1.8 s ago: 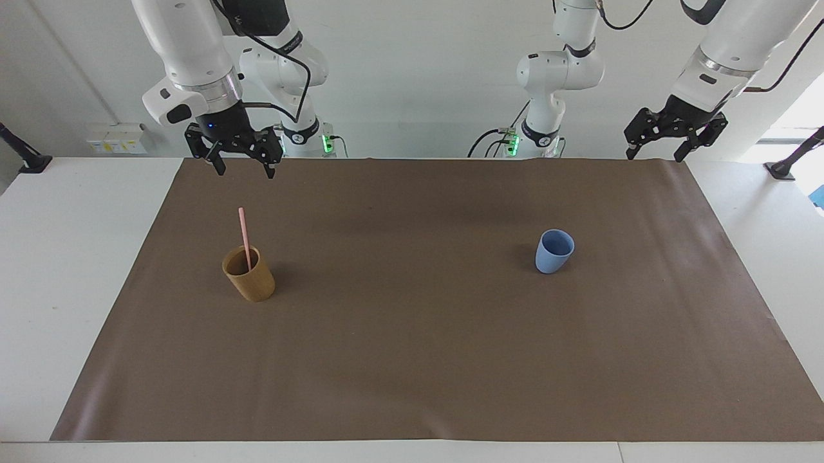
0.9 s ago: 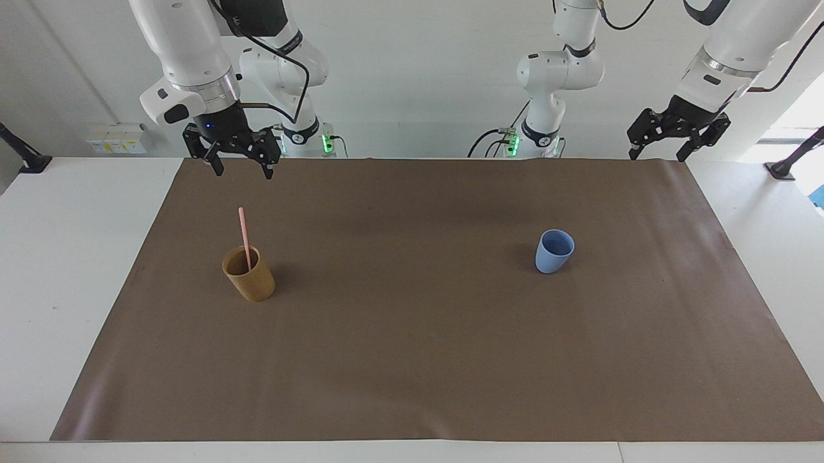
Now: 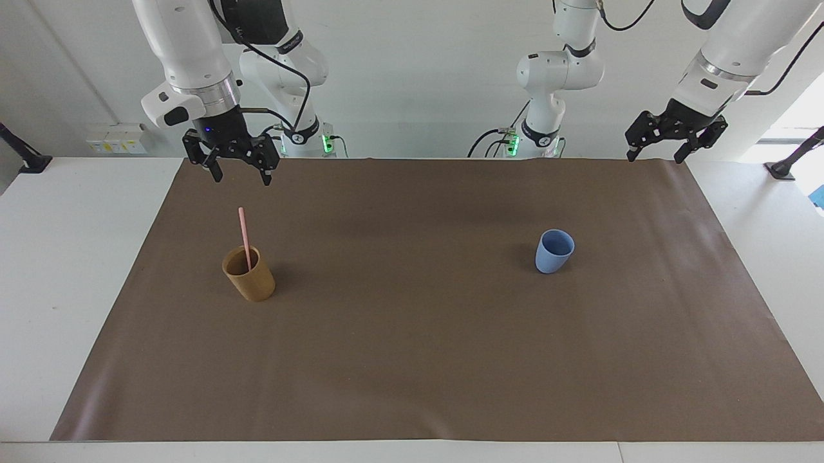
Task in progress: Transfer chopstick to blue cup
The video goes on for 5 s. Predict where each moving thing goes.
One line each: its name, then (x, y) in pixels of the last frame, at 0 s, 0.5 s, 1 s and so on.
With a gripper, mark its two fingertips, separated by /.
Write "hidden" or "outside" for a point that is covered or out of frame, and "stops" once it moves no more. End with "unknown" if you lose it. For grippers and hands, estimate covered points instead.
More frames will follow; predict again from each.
pink chopstick: (247, 247) (247, 247) (247, 247) (247, 247) (247, 247) (247, 247) (247, 247) (246, 248) (245, 248) (240, 243) (233, 234)
blue cup: (554, 251) (554, 251) (554, 251) (554, 251) (554, 251) (554, 251) (558, 253) (541, 233) (472, 231) (425, 240) (407, 245)
robot's left gripper: (635, 160)/(679, 161) (620, 180)/(662, 181) (602, 210)/(641, 209) (581, 235)/(615, 232) (561, 257)/(592, 251) (560, 257)/(582, 253) (571, 256)/(573, 256) (577, 235)/(579, 235) (489, 228)/(491, 228) (435, 243)/(436, 243) (419, 247)/(421, 247)
robot's right gripper: (222, 177)/(268, 181) (218, 191)/(262, 194) (224, 206)/(265, 210) (225, 214)/(266, 215) (227, 222)/(266, 222) (228, 232)/(262, 231) (234, 233)/(254, 233) (239, 234)/(247, 233) (240, 233)/(244, 233) (234, 223)/(238, 222) (223, 204)/(227, 204)

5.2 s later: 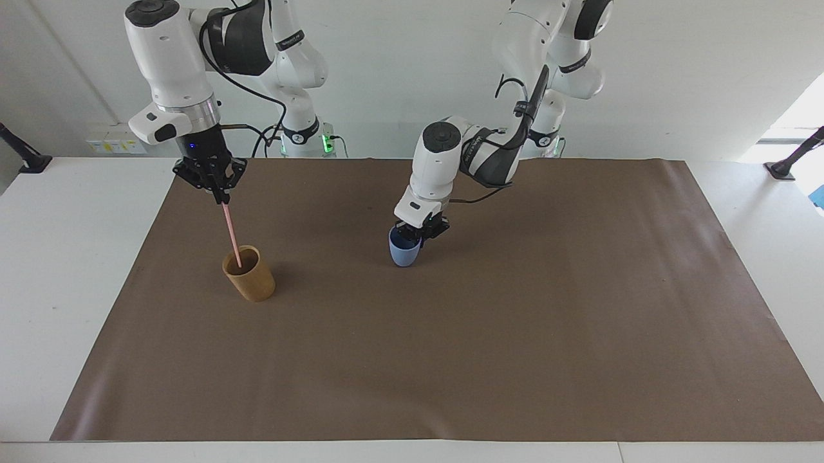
pink chopstick: (230, 230) (233, 211) (252, 200) (277, 196) (358, 190) (393, 195) (401, 209) (408, 219) stops
robot's left gripper: (419, 248)/(423, 248) (417, 247)/(448, 242) (496, 235)/(533, 229) (579, 225)/(618, 224) (631, 178)/(675, 179) (640, 169)/(684, 170) stops
robot's right gripper: (221, 199)/(225, 199) (224, 180)/(228, 180) (249, 170)/(253, 171) (300, 166)/(303, 167) (361, 163)/(363, 164) (390, 167)/(392, 168) (391, 184)/(394, 185) (402, 197)/(405, 198) (394, 201)/(402, 203) (383, 202)/(400, 205) (309, 195)/(340, 199)

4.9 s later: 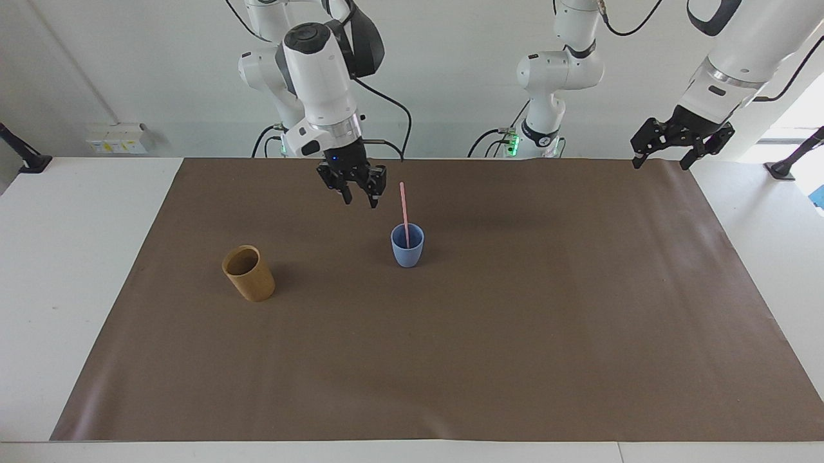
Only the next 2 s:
robot's right gripper: (320, 198)/(348, 202) (270, 177)/(313, 180) (230, 165)/(275, 170) (219, 173)/(267, 175) (220, 173)/(266, 177)

